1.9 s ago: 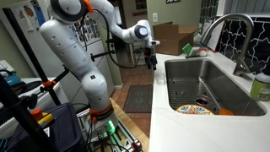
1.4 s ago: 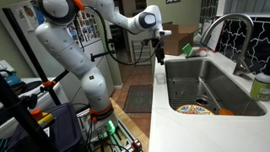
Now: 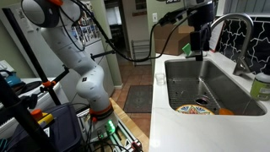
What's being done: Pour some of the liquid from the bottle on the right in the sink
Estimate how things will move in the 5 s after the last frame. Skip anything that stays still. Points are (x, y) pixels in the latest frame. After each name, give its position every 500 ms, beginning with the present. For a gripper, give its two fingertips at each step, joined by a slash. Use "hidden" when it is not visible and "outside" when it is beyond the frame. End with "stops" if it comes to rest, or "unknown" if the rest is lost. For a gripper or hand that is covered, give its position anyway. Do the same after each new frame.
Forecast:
black robot gripper: (200, 60)/(196, 57) (219, 64)/(215, 60) (236, 68)/(232, 62) outside outside outside outside outside outside outside outside

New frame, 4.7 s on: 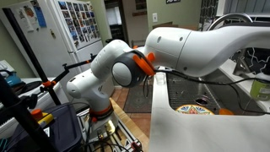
green bottle with white top: hidden hidden hidden hidden hidden hidden hidden hidden (267, 51) (262, 38) (263, 26)

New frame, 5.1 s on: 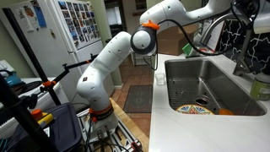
green bottle with white top: (263, 23) (266, 16) hidden hidden hidden hidden hidden (266, 20) (262, 29) (260, 31) (259, 37)

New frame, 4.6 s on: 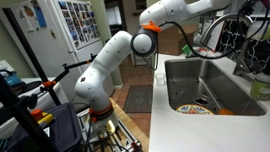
green bottle with white top: (260, 31) (259, 38) (257, 46) (255, 56) (251, 65) (252, 69) (258, 83) (262, 93) (264, 95) (266, 97) (267, 99)
black robot gripper: outside outside outside (261, 73)/(254, 61) (255, 81)/(249, 68) (253, 84)/(248, 72) (254, 95)/(253, 82) (254, 102)/(256, 89) outside outside outside

